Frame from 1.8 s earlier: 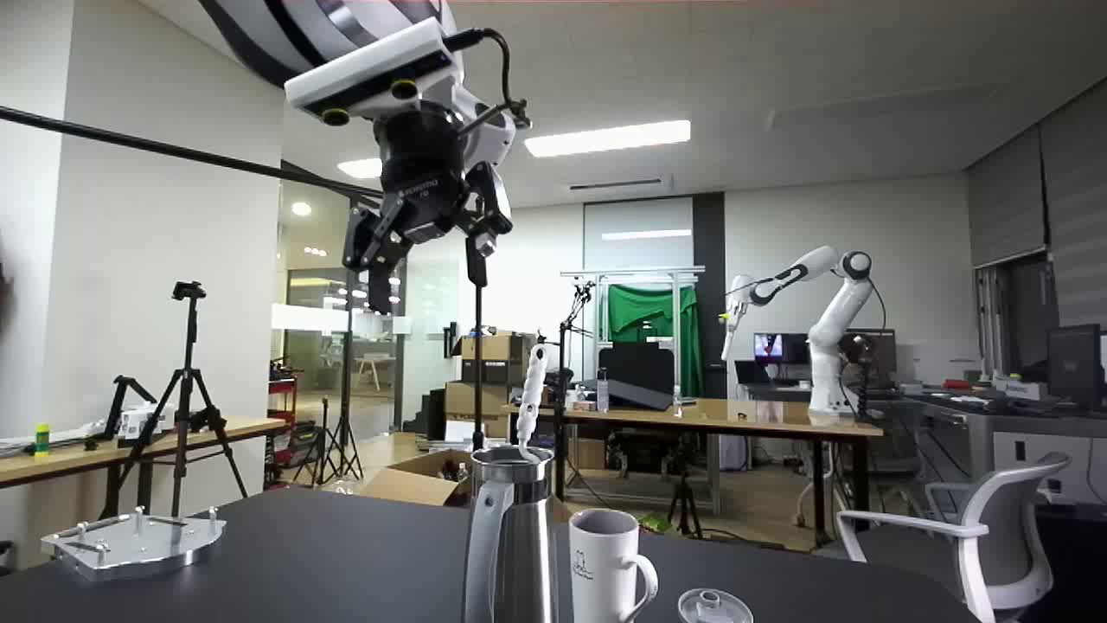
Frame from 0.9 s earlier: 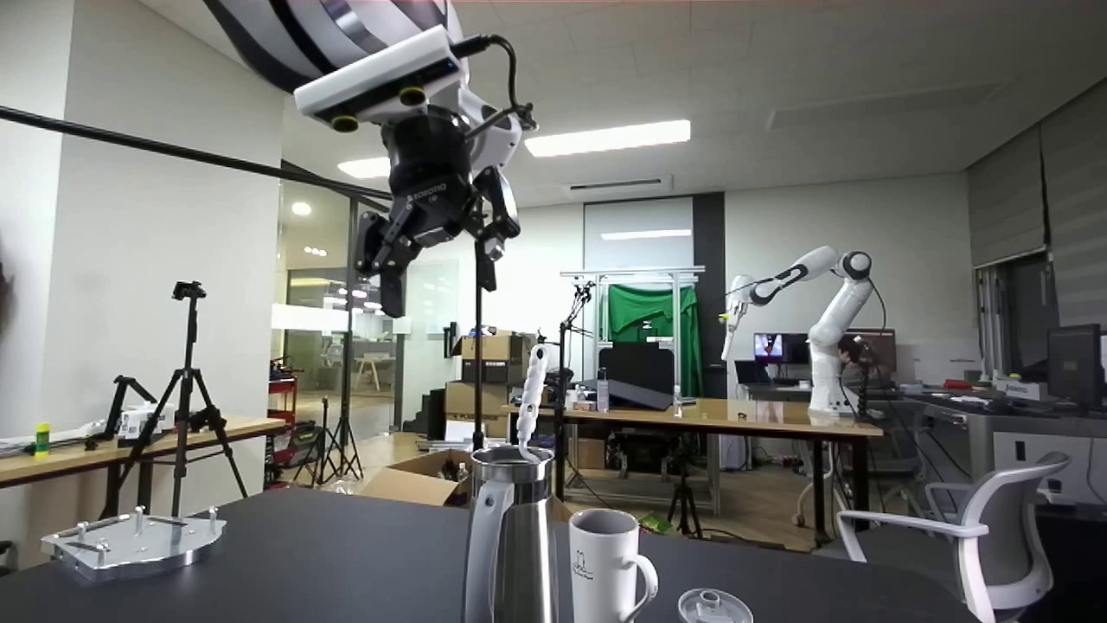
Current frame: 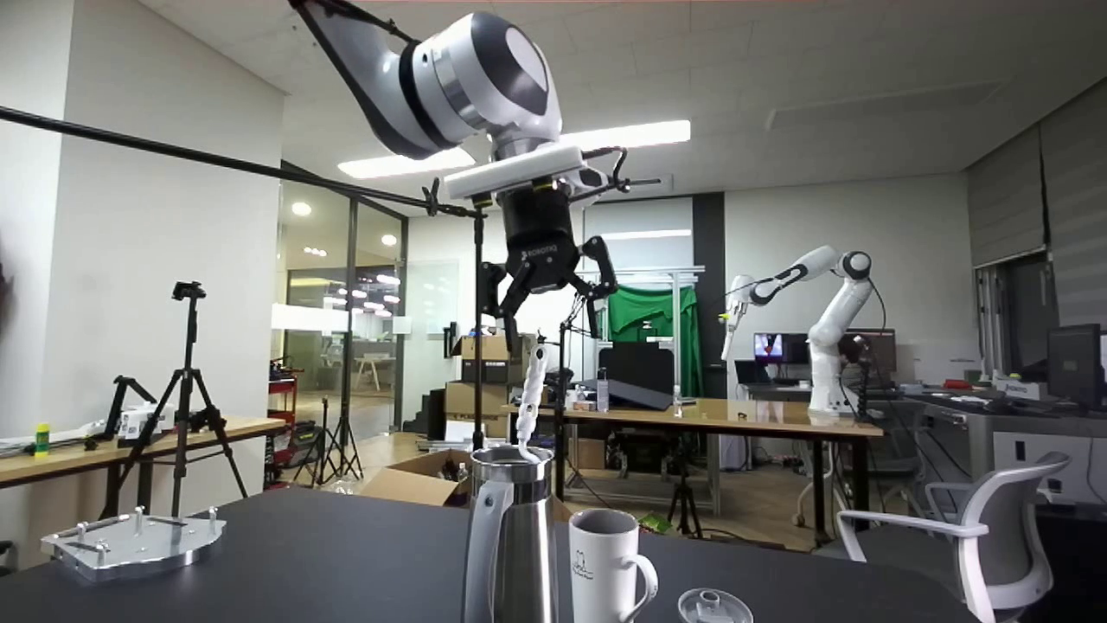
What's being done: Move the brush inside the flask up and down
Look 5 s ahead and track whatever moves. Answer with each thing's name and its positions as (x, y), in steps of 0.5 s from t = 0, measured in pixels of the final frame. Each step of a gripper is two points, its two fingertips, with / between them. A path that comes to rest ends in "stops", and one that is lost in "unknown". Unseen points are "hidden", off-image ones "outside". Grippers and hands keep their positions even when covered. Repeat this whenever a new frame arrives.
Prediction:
white bottle brush with blue sponge: (521, 481) (521, 481) (521, 481) (519, 482) (513, 484) (508, 485) (509, 485) (511, 476) (509, 454) (506, 432) (505, 422)
gripper: (593, 340)/(518, 353) (565, 370)/(501, 371) (551, 380)/(518, 379) (539, 393)/(531, 392) (526, 397)/(517, 398) (514, 397)/(505, 399) (519, 395)/(509, 396) (521, 397)/(508, 397) (525, 397)/(512, 396) (518, 348)/(504, 349) (523, 318)/(509, 320)

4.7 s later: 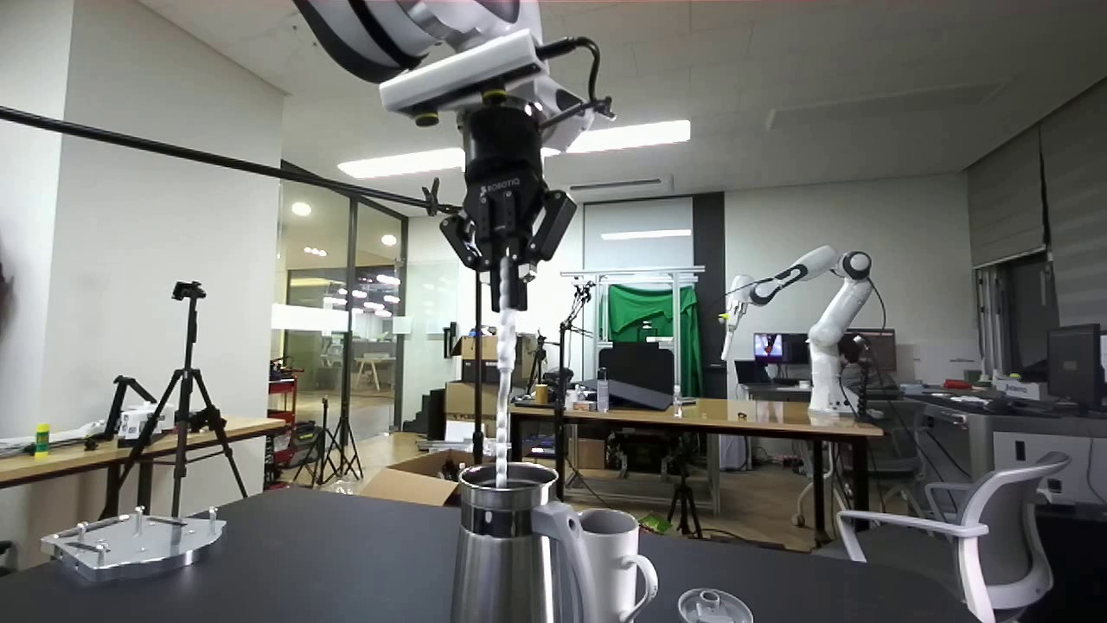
white bottle brush with blue sponge: (505, 422) (505, 421) (505, 420) (506, 426) (513, 461) (519, 492) (513, 471) (513, 488) (505, 473) (501, 461) (512, 497)
gripper: (519, 312)/(504, 314) (527, 363)/(512, 364) (534, 384)/(519, 387) (517, 305)/(502, 309) (550, 413)/(535, 415) (536, 379)/(522, 382) (522, 336)/(507, 339) (535, 412)/(520, 413) (517, 358)/(502, 360) (513, 359)/(498, 362) (538, 409)/(524, 411)

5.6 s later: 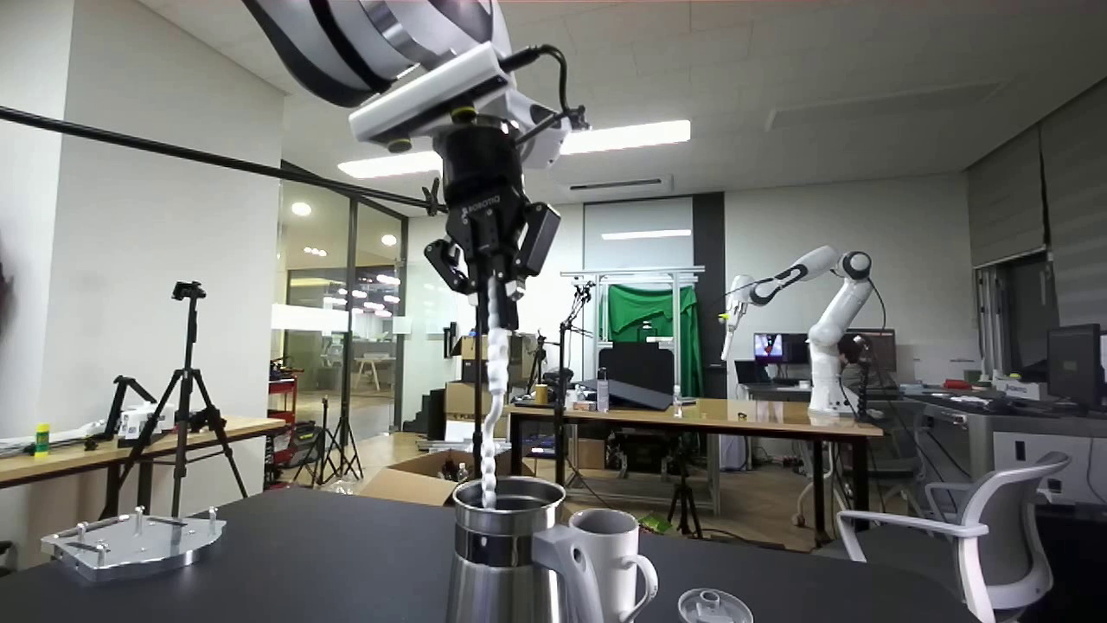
white bottle brush with blue sponge: (496, 447) (501, 487) (507, 510) (491, 475) (486, 454) (484, 425) (483, 389) (481, 353) (488, 366) (499, 415) (510, 469)
gripper: (509, 331)/(495, 334) (516, 372)/(502, 375) (525, 406)/(510, 408) (507, 358)/(492, 361) (495, 333)/(481, 337) (493, 299)/(479, 304) (487, 252)/(473, 257) (487, 217)/(474, 223) (491, 221)/(478, 227) (522, 294)/(507, 299) (537, 348)/(516, 354)

